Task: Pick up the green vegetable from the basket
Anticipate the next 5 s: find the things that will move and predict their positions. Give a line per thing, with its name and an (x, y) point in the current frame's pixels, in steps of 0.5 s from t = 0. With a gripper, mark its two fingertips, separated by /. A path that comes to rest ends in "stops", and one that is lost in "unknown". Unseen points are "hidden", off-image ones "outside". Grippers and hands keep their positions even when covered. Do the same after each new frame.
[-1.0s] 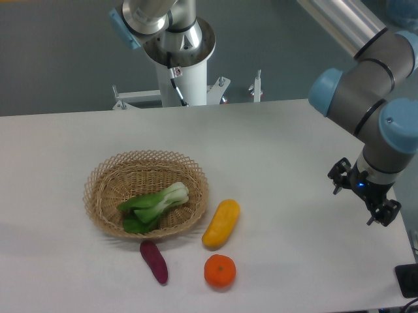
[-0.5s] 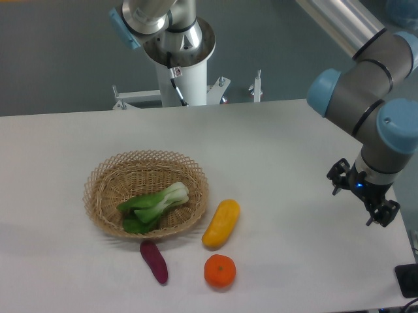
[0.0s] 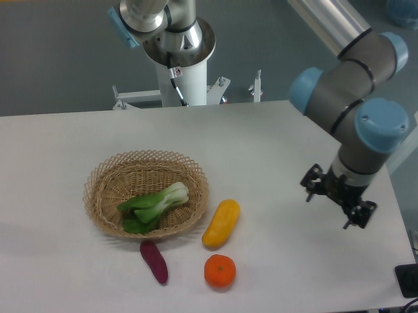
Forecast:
green bok choy: (153, 207) (153, 207) (153, 207) (153, 207) (153, 207) (153, 207) (153, 207) (153, 208) (167, 209) (217, 219) (268, 230)
gripper: (349, 225)/(314, 201) (287, 226)/(255, 203) (225, 223)/(198, 196) (187, 209)/(165, 182) (177, 208)/(156, 182) (176, 209)/(155, 183) (174, 215)/(153, 189) (166, 205)/(161, 200) (174, 203)/(169, 197) (213, 213)/(206, 207) (274, 221)/(266, 215)

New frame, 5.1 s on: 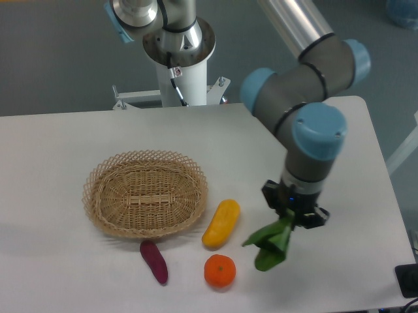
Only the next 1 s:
green bok choy: (279, 233) (310, 240) (315, 240)
gripper: (292, 225)/(283, 220) (325, 232)/(315, 227) (328, 232)/(319, 226)

